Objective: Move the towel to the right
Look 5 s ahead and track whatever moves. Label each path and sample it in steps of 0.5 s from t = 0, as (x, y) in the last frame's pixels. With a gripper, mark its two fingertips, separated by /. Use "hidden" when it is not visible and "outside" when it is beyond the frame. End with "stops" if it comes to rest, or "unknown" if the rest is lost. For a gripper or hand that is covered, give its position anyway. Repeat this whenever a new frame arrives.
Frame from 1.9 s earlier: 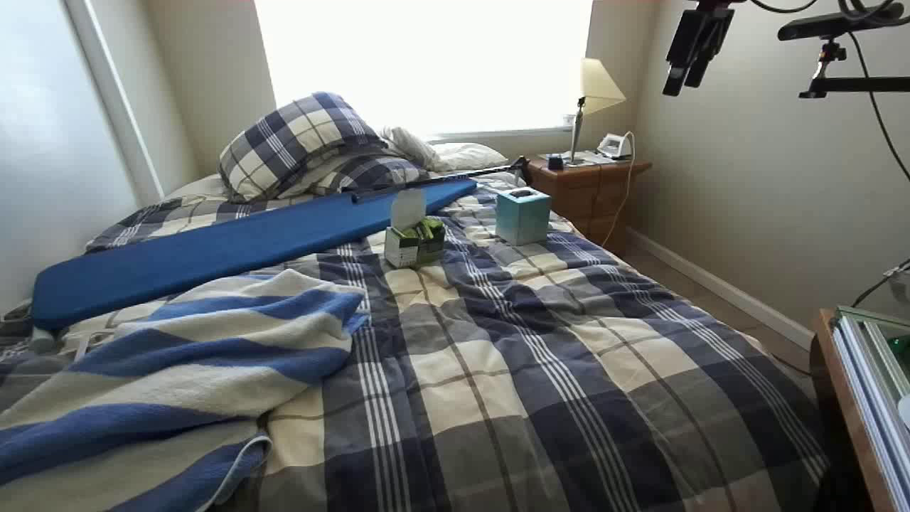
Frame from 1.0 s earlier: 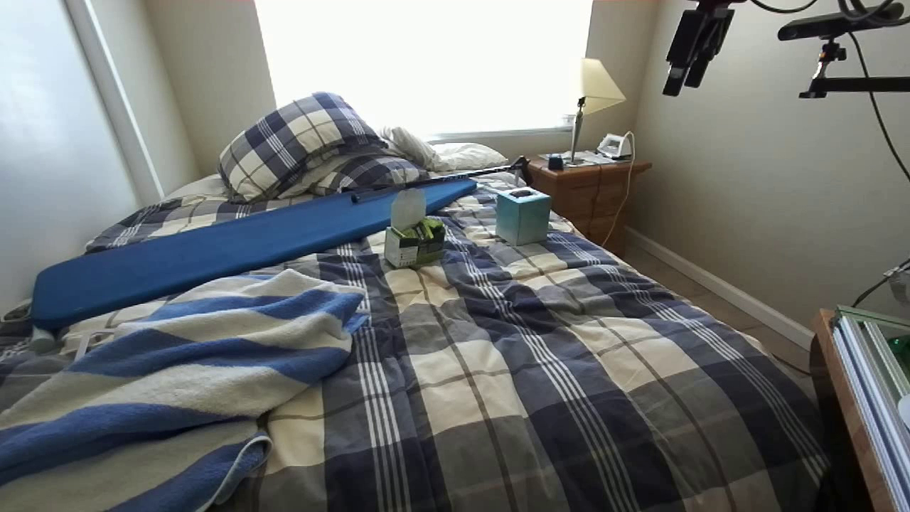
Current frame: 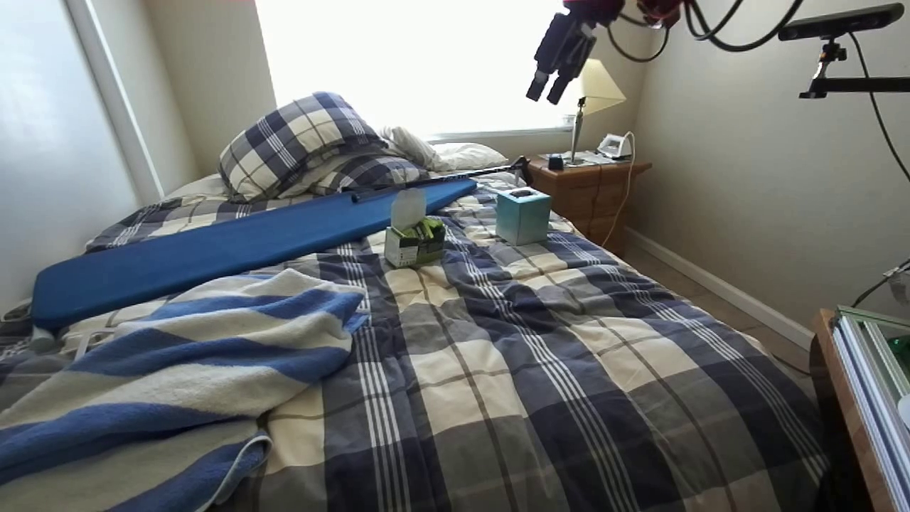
gripper: (551, 104)/(532, 102) (468, 151)/(447, 145) (463, 150)/(441, 145) (454, 162)/(428, 158) (396, 189)/(369, 183) (352, 218)/(331, 205) (340, 241)/(322, 224) (340, 240)/(322, 223) (369, 260)/(350, 247) (395, 303)/(376, 291) (390, 316)/(370, 304)

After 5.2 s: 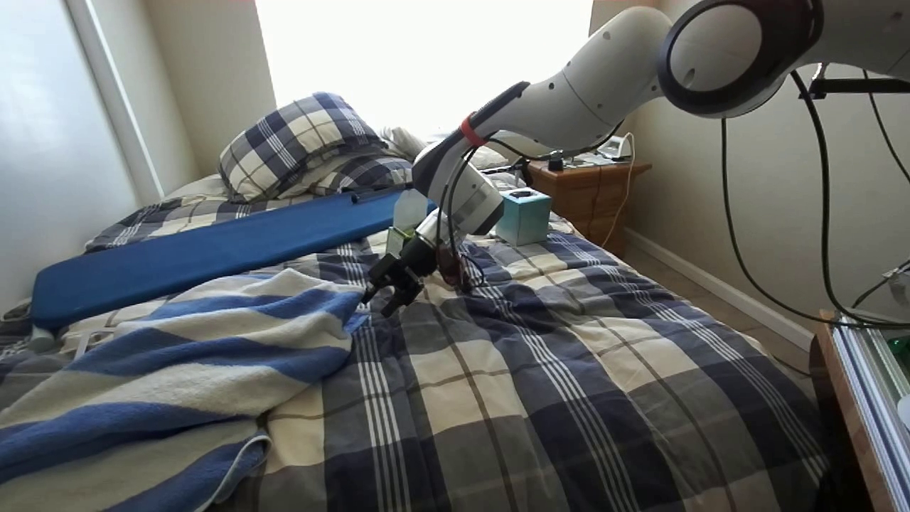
blue and white striped towel: (171, 387) (171, 387) (171, 387) (171, 387) (173, 384) (198, 373) (264, 339) (347, 295) (439, 247) (446, 218) (403, 219)
gripper: (386, 319)/(365, 307) (372, 328)/(348, 314) (354, 328)/(341, 321) (346, 317)/(345, 316) (356, 296)/(355, 295) (392, 247)/(390, 246) (445, 209)/(443, 209) (519, 151)/(517, 151) (546, 19)/(544, 20) outside outside

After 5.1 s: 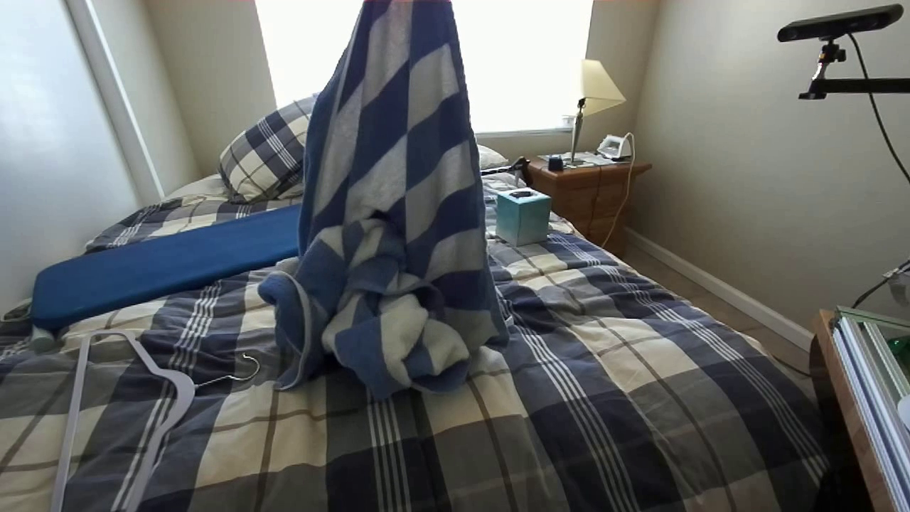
blue and white striped towel: (391, 220) (411, 230) (436, 239) (452, 239) (490, 243) (510, 254) (511, 260) (500, 257) (489, 267) (483, 286) (483, 286)
gripper: outside outside outside outside (640, 46)/(639, 48) (656, 66)/(648, 83) (674, 32)/(658, 67) (650, 13)/(628, 53) (642, 51)/(609, 81) (639, 85)/(600, 105) (676, 58)/(631, 80)

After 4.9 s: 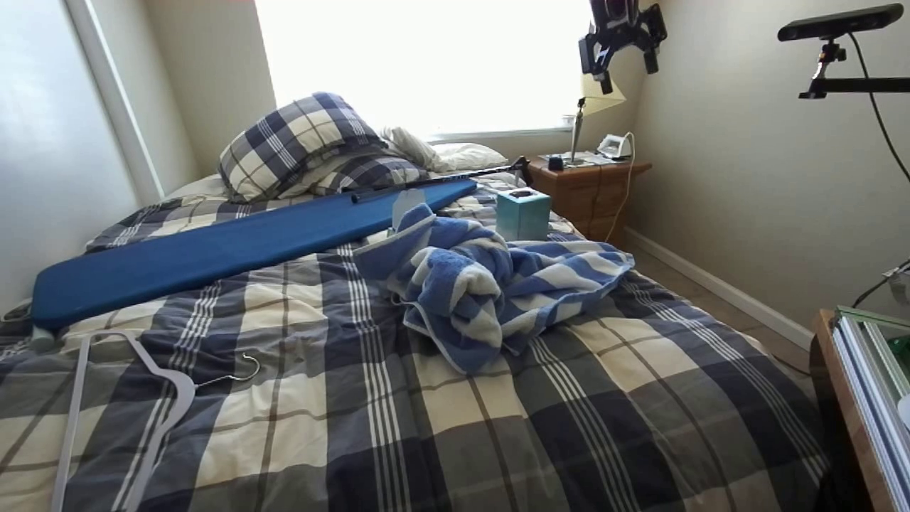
gripper: (653, 73)/(611, 93) (705, 32)/(659, 53) (702, 39)/(656, 60) (706, 108)/(658, 124) (699, 183)/(648, 187) (695, 181)/(645, 185) (675, 248)/(624, 244) (640, 283)/(595, 265) (612, 305)/(570, 282) (610, 301)/(569, 277) (602, 321)/(562, 297)

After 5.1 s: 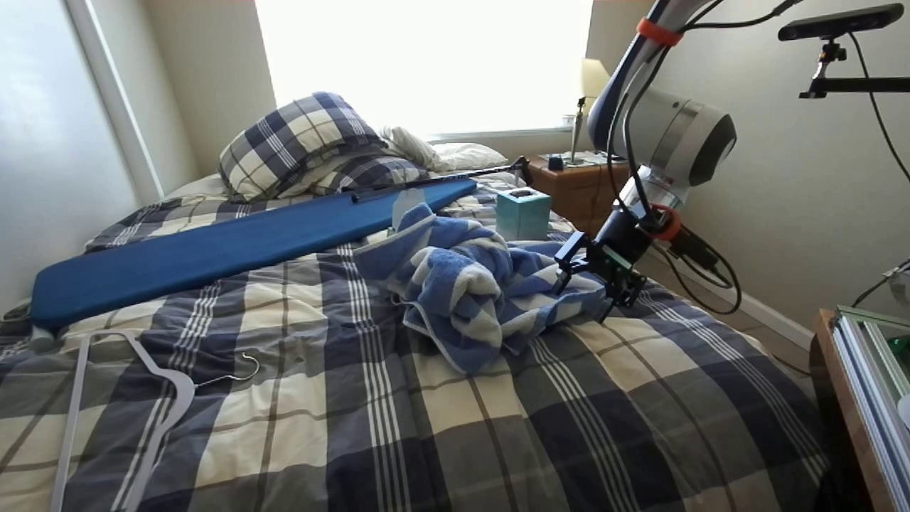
blue and white striped towel: (483, 286) (481, 286) (480, 286) (480, 286) (494, 286) (526, 281) (563, 283) (618, 285) (631, 288) (641, 290) (641, 290)
gripper: (599, 323)/(559, 299) (561, 339)/(530, 315) (531, 347)/(519, 338) (522, 341)/(519, 338) (570, 323)/(566, 321) (653, 301)/(648, 300) (676, 272)/(671, 272) (722, 250)/(716, 250) (761, 228)/(746, 228) (777, 240)/(724, 242) (704, 274)/(640, 264)

